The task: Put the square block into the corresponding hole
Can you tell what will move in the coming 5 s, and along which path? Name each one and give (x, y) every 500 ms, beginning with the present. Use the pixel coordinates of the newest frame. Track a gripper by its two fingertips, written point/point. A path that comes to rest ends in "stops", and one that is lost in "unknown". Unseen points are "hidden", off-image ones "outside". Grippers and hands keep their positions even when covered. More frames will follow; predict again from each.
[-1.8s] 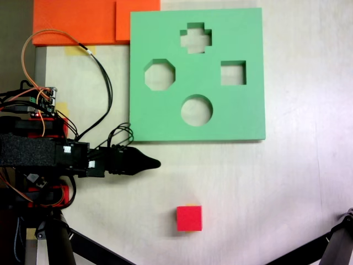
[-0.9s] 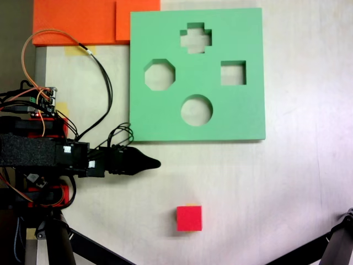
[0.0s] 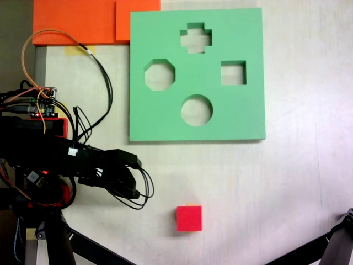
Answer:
red square block: (189, 219) (189, 219) (189, 219) (189, 219) (190, 216) (189, 208) (188, 199) (189, 198) (190, 199) (191, 199) (192, 195)
gripper: (144, 186)/(127, 168) (181, 214)/(145, 177) (204, 224)/(165, 184) (201, 225)/(166, 186) (188, 212)/(167, 188) (186, 205)/(165, 183) (184, 187)/(159, 166) (194, 203)/(151, 164) (203, 215)/(165, 176) (189, 202)/(168, 180) (186, 197)/(167, 178)

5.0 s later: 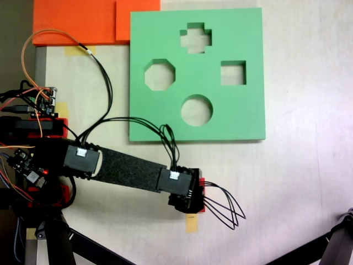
red square block: (192, 195) (196, 179) (210, 139) (225, 89) (223, 79) (226, 75) (231, 71) (233, 68) stops
gripper: (186, 197)/(167, 178) (184, 192)/(165, 174) (205, 150)/(181, 135) (223, 97)/(196, 89) (224, 89)/(197, 83) (230, 85)/(204, 78) (234, 81)/(209, 74) (237, 74)/(211, 69) (236, 75)/(210, 70) (237, 77)/(212, 71) (238, 79)/(213, 73)

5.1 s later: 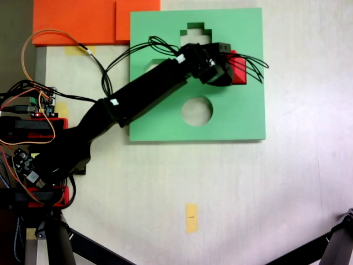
gripper: (239, 79)/(214, 73) (245, 81)/(220, 75) (255, 82)/(226, 75) (271, 80)/(213, 66) (210, 104)/(167, 105) (191, 166)/(167, 158) (167, 158)/(145, 158) (158, 157)/(136, 158) stops

